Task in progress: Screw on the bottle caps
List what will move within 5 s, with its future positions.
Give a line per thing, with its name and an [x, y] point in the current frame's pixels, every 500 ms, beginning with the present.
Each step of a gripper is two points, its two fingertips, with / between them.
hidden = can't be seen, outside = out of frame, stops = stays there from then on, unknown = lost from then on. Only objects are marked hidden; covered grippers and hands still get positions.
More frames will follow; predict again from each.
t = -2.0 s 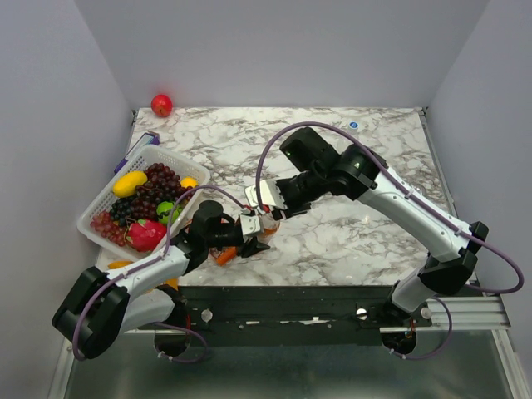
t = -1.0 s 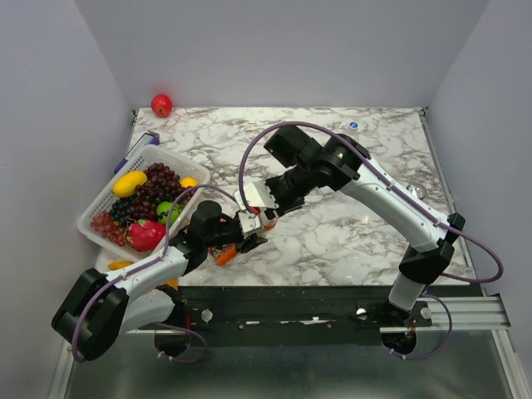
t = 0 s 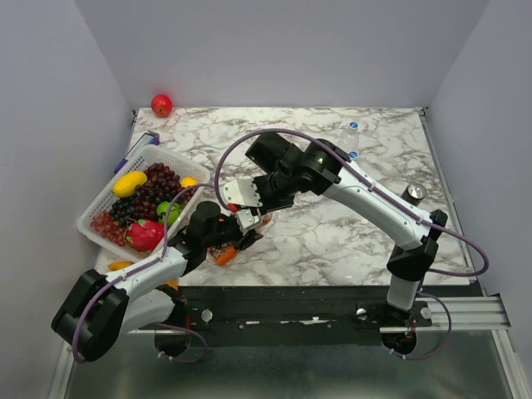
orange drink bottle: [255, 224] [255, 223] [255, 222] [256, 221] [257, 220] [258, 219] [262, 213] stops
robot's left gripper: [259, 223]/[264, 235] [260, 219]/[265, 231] [260, 218]/[265, 230] [261, 218]/[265, 230] [265, 216]/[269, 228] [266, 216]/[270, 228] [267, 217]/[271, 229] [273, 215]/[277, 227] stops
robot's right gripper: [269, 207]/[265, 197] [271, 204]/[267, 194] [272, 203]/[267, 193] [274, 203]/[268, 192] [277, 208]/[270, 193] [283, 212]/[271, 182] [285, 202]/[282, 167] [273, 209]/[269, 179] [275, 203]/[272, 172] [276, 204]/[273, 169] [278, 219]/[268, 185]

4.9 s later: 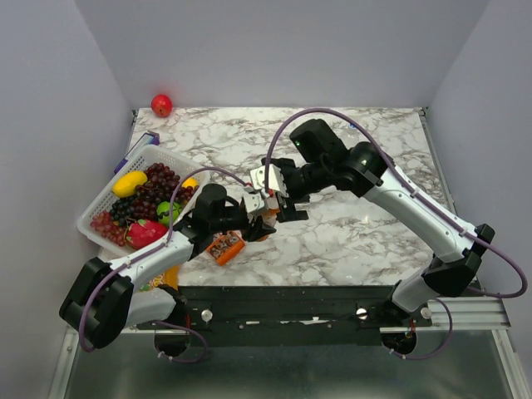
orange drink bottle: [267, 214] [265, 213] [262, 207] [263, 208] [261, 206] [260, 201] [259, 198] [259, 202] stops
robot's left gripper: [273, 218]/[277, 230] [272, 215]/[276, 226] [269, 210]/[274, 221] [268, 214]/[272, 225] [269, 213]/[273, 224] [267, 207]/[272, 217] [264, 206]/[269, 216] [267, 207]/[271, 218] [267, 207]/[271, 217] [266, 203]/[270, 213] [266, 208]/[268, 218]
robot's right gripper: [276, 217]/[267, 183] [283, 215]/[274, 181] [295, 202]/[294, 170] [275, 206]/[266, 169] [274, 211]/[264, 177] [282, 209]/[274, 175] [281, 185]/[282, 149] [260, 198]/[253, 162] [266, 204]/[258, 170] [276, 202]/[271, 168] [279, 164]/[280, 127]

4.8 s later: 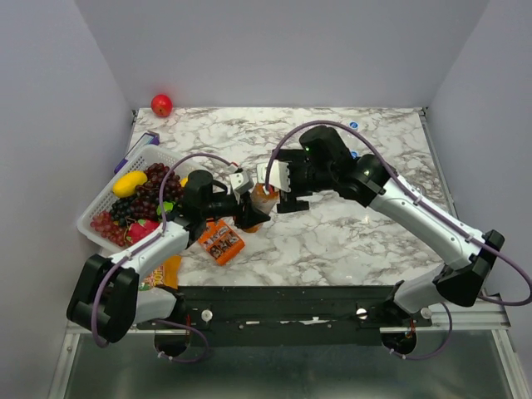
orange drink bottle: [259, 204] [261, 206] [263, 206] [263, 206] [263, 206] [262, 204] [261, 204] [261, 203] [265, 199] [269, 196] [280, 189]
robot's left gripper: [267, 207]/[270, 216] [263, 212]/[265, 223] [262, 214]/[264, 225] [263, 212]/[264, 223] [262, 212]/[264, 223] [259, 208]/[263, 218] [259, 207]/[264, 217] [262, 208]/[266, 217] [271, 202]/[274, 209] [280, 194]/[283, 199] [273, 182]/[287, 201]
robot's right gripper: [281, 200]/[279, 166] [291, 192]/[285, 161] [293, 209]/[285, 183] [285, 204]/[279, 185] [281, 198]/[278, 188] [277, 195]/[276, 186] [276, 193]/[275, 184] [275, 189]/[275, 180] [272, 178]/[273, 170] [272, 172]/[277, 159] [276, 164]/[278, 158]

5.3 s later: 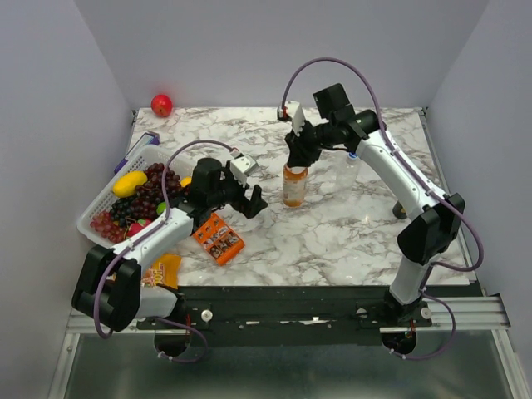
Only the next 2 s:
orange drink bottle: [294, 182] [302, 171] stops
robot's left gripper: [252, 186]/[268, 203] [248, 184]/[265, 200] [249, 180]/[265, 196] [249, 179]/[265, 195] [247, 170]/[264, 187]
robot's right gripper: [289, 163]/[292, 156] [296, 156]/[300, 149] [296, 156]/[303, 145] [294, 159]/[306, 141] [295, 136]/[311, 114]

